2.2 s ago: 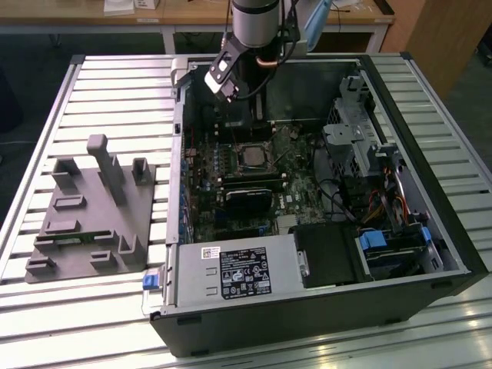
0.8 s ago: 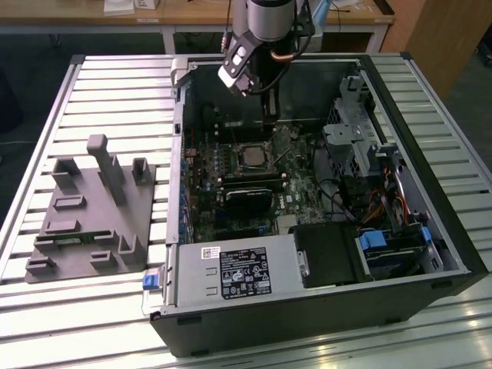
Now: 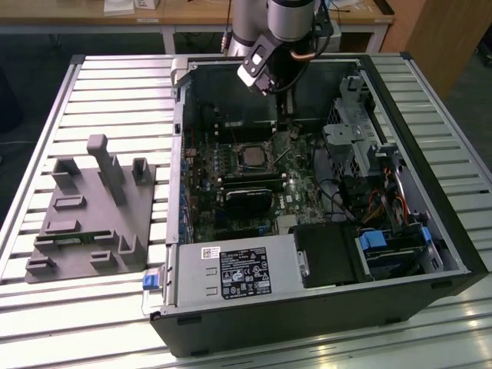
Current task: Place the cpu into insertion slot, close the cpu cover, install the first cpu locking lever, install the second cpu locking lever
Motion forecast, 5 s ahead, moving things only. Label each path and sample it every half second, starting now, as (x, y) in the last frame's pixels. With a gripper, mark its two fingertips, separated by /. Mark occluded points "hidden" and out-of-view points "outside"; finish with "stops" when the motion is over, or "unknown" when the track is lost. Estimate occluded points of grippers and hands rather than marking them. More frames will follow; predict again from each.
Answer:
gripper: (287, 158)/(287, 158) (296, 157)/(296, 157) (304, 157)/(304, 157) (307, 157)/(307, 157) (307, 160)/(307, 160) (306, 164)/(306, 163) (306, 164)/(306, 164) (301, 164)/(301, 164) (294, 165)/(294, 165) (292, 165)/(292, 165) (288, 165)/(288, 165)

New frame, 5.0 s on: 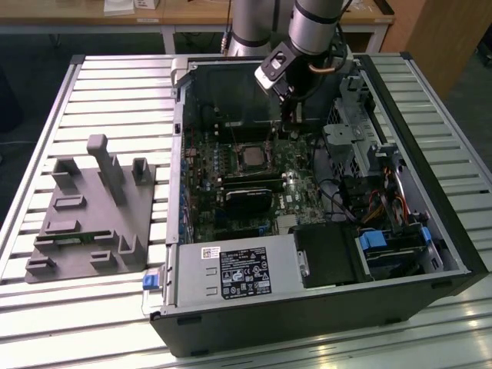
metal cpu locking lever: (275, 151) (272, 151) (270, 151) (269, 151) (268, 152) (266, 152) (265, 153) (264, 154) stops
gripper: (288, 165)/(288, 165) (280, 166)/(280, 165) (277, 166)/(277, 166) (276, 167)/(276, 166) (273, 169)/(273, 169) (271, 171)/(271, 171) (267, 173)/(267, 173) (265, 174)/(265, 174) (265, 174)/(265, 174) (261, 175)/(261, 174) (256, 175)/(256, 175)

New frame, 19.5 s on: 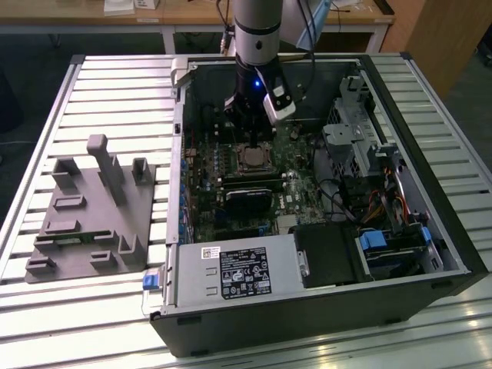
metal cpu locking lever: (233, 133) (233, 133) (233, 133) (233, 133) (233, 133) (233, 133) (233, 133) (233, 133) (234, 133) (239, 135) (244, 136)
gripper: (252, 171)/(252, 171) (243, 172)/(243, 172) (234, 172)/(233, 172) (226, 172)/(226, 172) (225, 167)/(225, 167) (223, 165)/(222, 165) (218, 161)/(218, 161) (217, 157)/(217, 157) (218, 156)/(218, 156) (223, 156)/(223, 156) (232, 156)/(231, 156)

